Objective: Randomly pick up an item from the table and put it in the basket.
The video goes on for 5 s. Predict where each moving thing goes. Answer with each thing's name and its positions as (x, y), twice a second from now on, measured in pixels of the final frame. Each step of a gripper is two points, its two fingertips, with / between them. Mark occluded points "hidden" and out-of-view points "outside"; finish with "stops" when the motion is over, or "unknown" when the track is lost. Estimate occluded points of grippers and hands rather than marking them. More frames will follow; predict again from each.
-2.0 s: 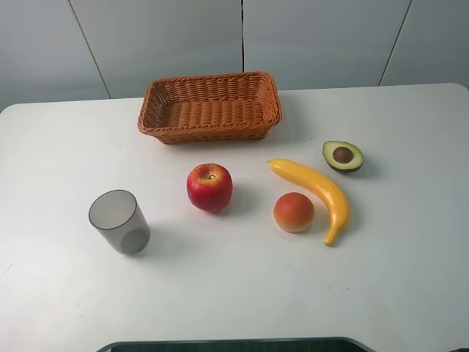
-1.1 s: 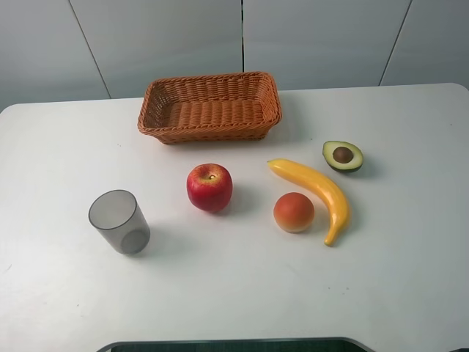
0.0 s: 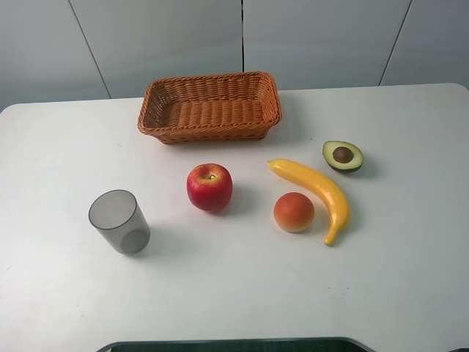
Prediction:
black robot gripper: outside outside outside outside (362, 125)/(364, 123) (293, 154)/(297, 153) (230, 180)/(249, 174) (200, 190)/(223, 181) (203, 198)/(217, 180) (208, 207)/(217, 177) (207, 214)/(217, 175)

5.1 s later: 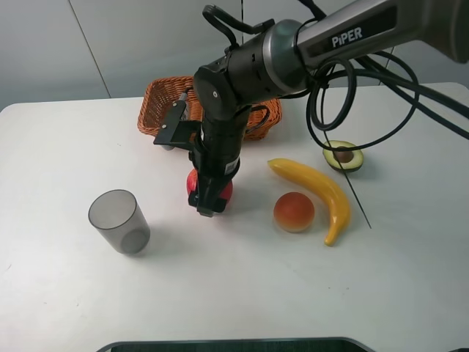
red apple: (210, 188) (210, 188) (208, 184) (206, 180) (218, 141) (226, 98) (222, 80) (217, 86) (221, 96) (225, 106) (226, 109)
black robot gripper: (206, 216)/(217, 175) (201, 217)/(218, 176) (200, 211)/(217, 172) (199, 204)/(216, 167) (201, 158)/(236, 133) (204, 109)/(250, 96) (205, 93)/(242, 80) (203, 104)/(234, 85) (205, 108)/(239, 89) (207, 112)/(245, 92) (209, 105)/(252, 87)

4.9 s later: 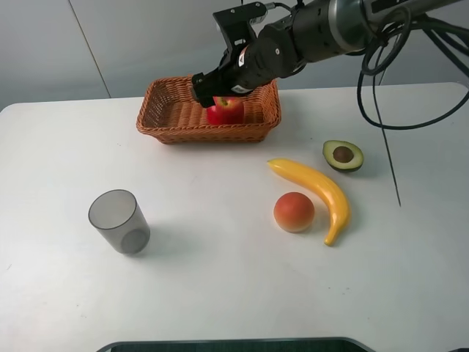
black robot gripper: (207, 107)/(248, 88) (257, 112)/(308, 103) (336, 129)/(397, 128) (401, 127)/(452, 132) (440, 117)/(468, 125) outside outside outside outside outside outside

